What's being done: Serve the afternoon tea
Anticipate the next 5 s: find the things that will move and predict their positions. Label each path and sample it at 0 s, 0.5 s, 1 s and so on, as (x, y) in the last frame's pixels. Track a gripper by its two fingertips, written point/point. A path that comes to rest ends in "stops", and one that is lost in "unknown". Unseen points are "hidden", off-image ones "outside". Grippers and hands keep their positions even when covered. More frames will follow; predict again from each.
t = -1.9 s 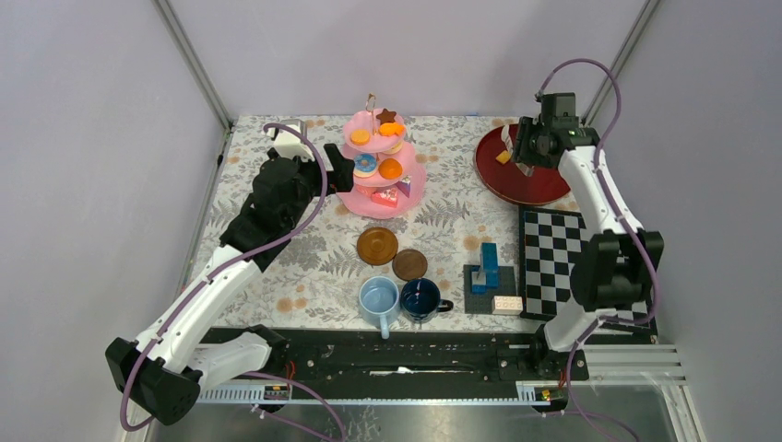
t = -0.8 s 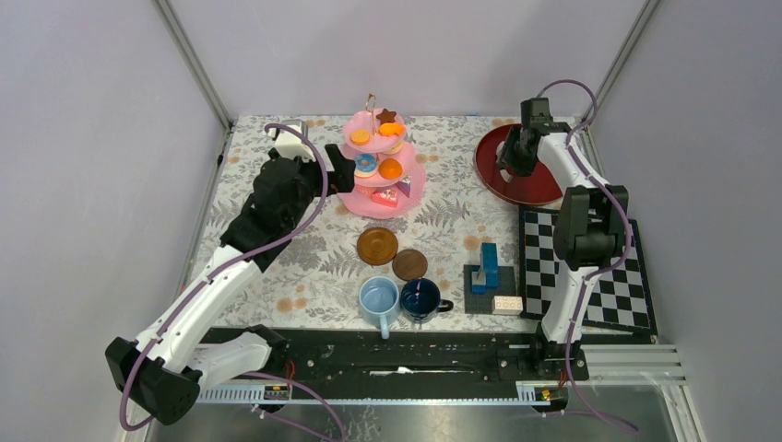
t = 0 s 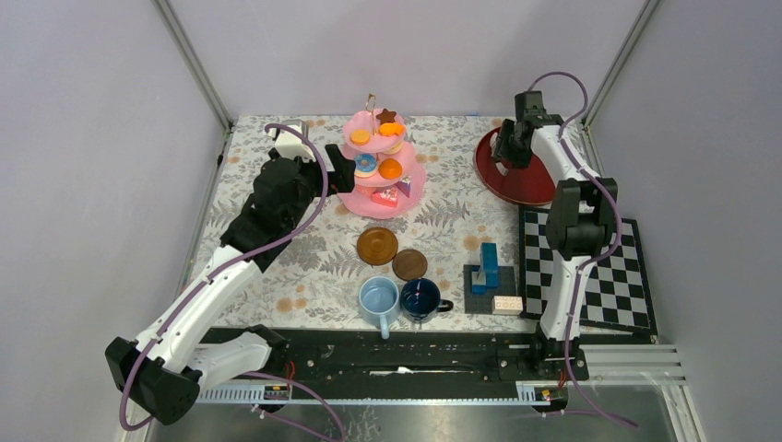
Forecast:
metal tongs with white tips: (500, 156) (497, 159) (498, 160) (502, 160) (507, 160) (507, 162) (506, 163) (508, 165) (513, 167) (504, 176) (500, 179)
robot's right gripper: (495, 161)/(510, 166) (492, 165)/(506, 168) (492, 167)/(507, 170) (503, 167)/(517, 171) (503, 167)/(518, 169) (508, 170)/(523, 171) (504, 174)/(518, 175) (507, 168)/(520, 172) (511, 176)/(524, 180) (503, 197)/(523, 200) (501, 188)/(531, 191)

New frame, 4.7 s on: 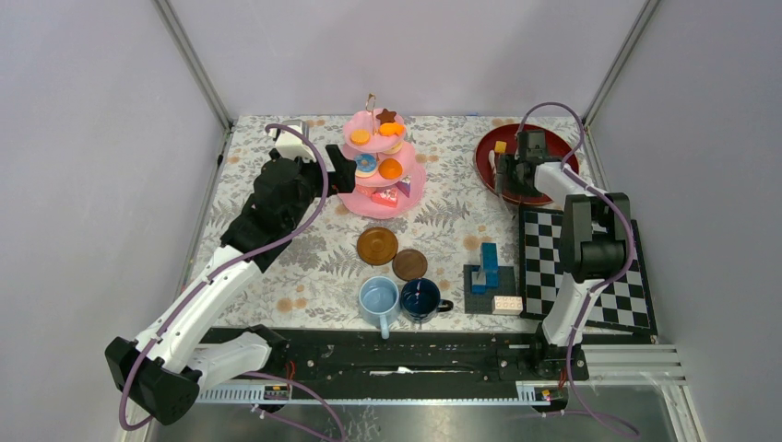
robot's right gripper: (500, 191)/(525, 194) (501, 180)/(530, 184) (496, 181)/(524, 184) (498, 187)/(522, 189) (501, 179)/(520, 180) (494, 174)/(515, 177) (491, 168)/(512, 171) (489, 171)/(509, 172) (493, 172)/(510, 173) (498, 168)/(515, 170) (506, 175)/(521, 182)

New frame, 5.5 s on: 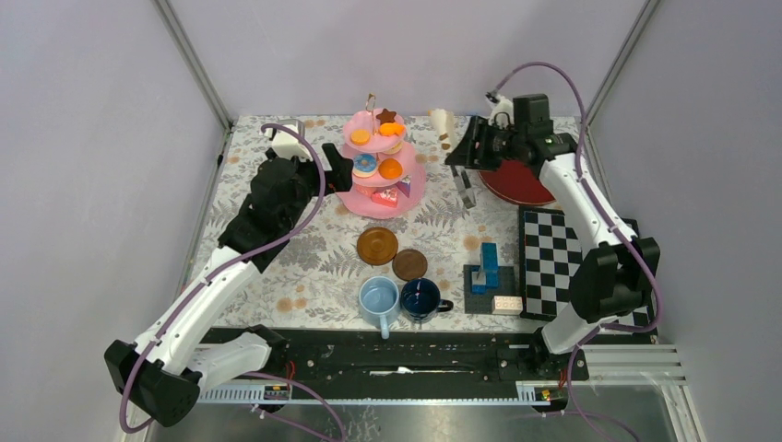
orange biscuit: (436, 118) (403, 120) (379, 126) (377, 136) (376, 132) (375, 134) (376, 143) stops
metal tongs with white tips: (455, 156) (425, 156) (405, 158) (404, 166) (404, 161) (403, 162) (406, 155) (441, 148) (530, 175) (515, 188) (517, 184)
robot's right gripper: (448, 161)/(461, 163) (409, 159)/(422, 159) (398, 166)/(413, 164) (399, 173)/(415, 171) (397, 167)/(413, 165) (395, 168)/(413, 165) (394, 165)/(413, 161) (433, 147)/(453, 144) (522, 178)/(542, 185) (506, 184)/(527, 193) (503, 179)/(533, 189)

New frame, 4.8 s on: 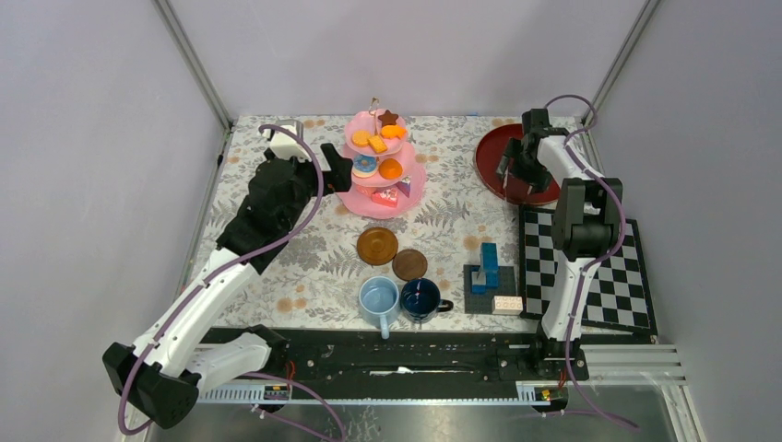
amber wooden saucer: (376, 245) (376, 245) (376, 245) (373, 245) (358, 246) (333, 246) (332, 245) (334, 244) (335, 243) (336, 237) (336, 237)
robot's left gripper: (313, 162)/(350, 160) (313, 177)/(349, 172) (314, 193)/(349, 189) (320, 188)/(356, 189) (315, 238)/(347, 231) (310, 238)/(343, 230) (339, 268)/(370, 266) (324, 274)/(352, 258) (328, 261)/(353, 242) (326, 257)/(352, 240) (336, 302)/(368, 296)
robot's right gripper: (503, 180)/(531, 191) (486, 158)/(521, 163) (399, 233)/(422, 230) (385, 249)/(400, 245) (360, 238)/(372, 241) (340, 234)/(366, 233) (401, 200)/(432, 195) (421, 220)/(452, 212) (448, 222)/(482, 213) (458, 225)/(493, 215) (452, 226)/(486, 215)

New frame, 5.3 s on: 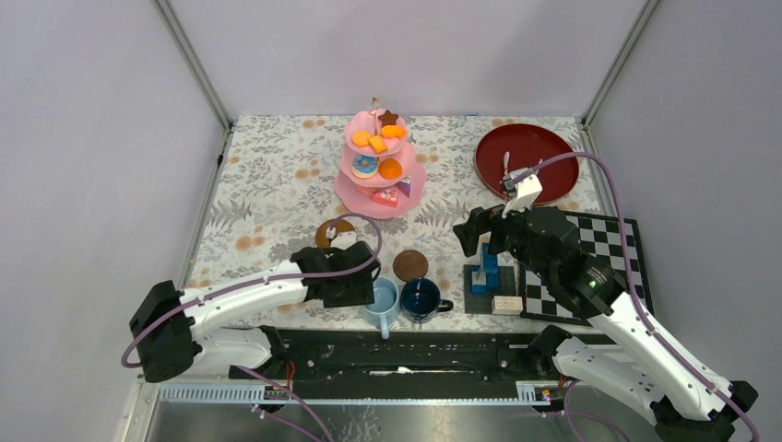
dark brown wooden coaster: (409, 265) (409, 265) (409, 265) (409, 265) (409, 265) (409, 265) (409, 265) (408, 264) (402, 261) (396, 256) (392, 253)
light blue mug: (379, 302) (375, 304) (340, 245) (335, 235) stops
robot's left gripper: (343, 302)/(369, 300) (355, 300)/(355, 300) (320, 241)/(321, 241) (312, 221)/(313, 222) (321, 219)/(322, 220) (305, 203)/(331, 210) (294, 174)/(332, 178) (309, 184)/(347, 191) (301, 183)/(340, 188) (300, 183)/(339, 188) (309, 201)/(346, 203)
robot's right gripper: (455, 226)/(489, 214) (452, 231)/(485, 218) (449, 234)/(481, 221) (444, 238)/(475, 223) (440, 239)/(471, 224) (423, 246)/(454, 233) (401, 266)/(412, 265) (405, 267)/(409, 268) (388, 253)/(392, 253) (374, 239)/(389, 239) (371, 235)/(391, 233)

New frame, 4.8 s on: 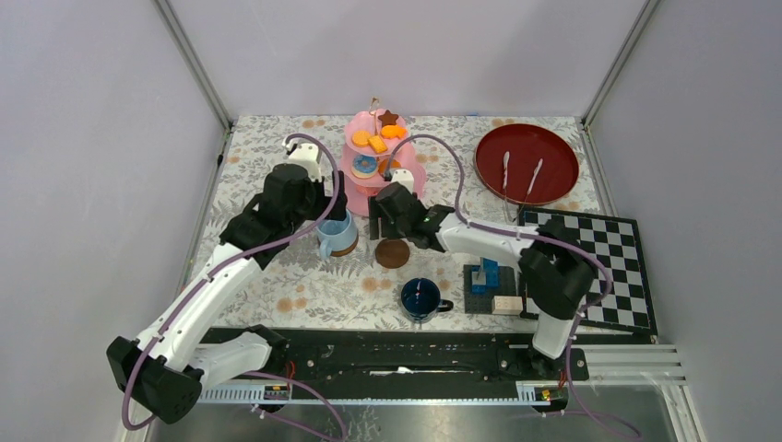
dark navy mug: (423, 300) (423, 300) (423, 300) (423, 300) (423, 300) (423, 300) (413, 285) (395, 262) (385, 243) (393, 239) (396, 239)
robot's left gripper: (308, 194)/(346, 197) (328, 214)/(361, 215) (352, 258)/(379, 253) (386, 313)/(419, 306) (401, 327)/(424, 309) (405, 326)/(419, 310) (408, 308)/(409, 307) (379, 262)/(380, 262) (372, 228)/(373, 229) (380, 230)/(381, 231) (382, 230)/(382, 230)
robot's right gripper: (372, 228)/(397, 225) (377, 249)/(395, 247) (382, 234)/(400, 232) (445, 184)/(480, 185) (464, 218)/(498, 218) (467, 225)/(501, 224) (466, 227)/(500, 226) (462, 228)/(496, 227) (461, 228)/(496, 227) (473, 220)/(509, 221) (476, 219)/(512, 220)

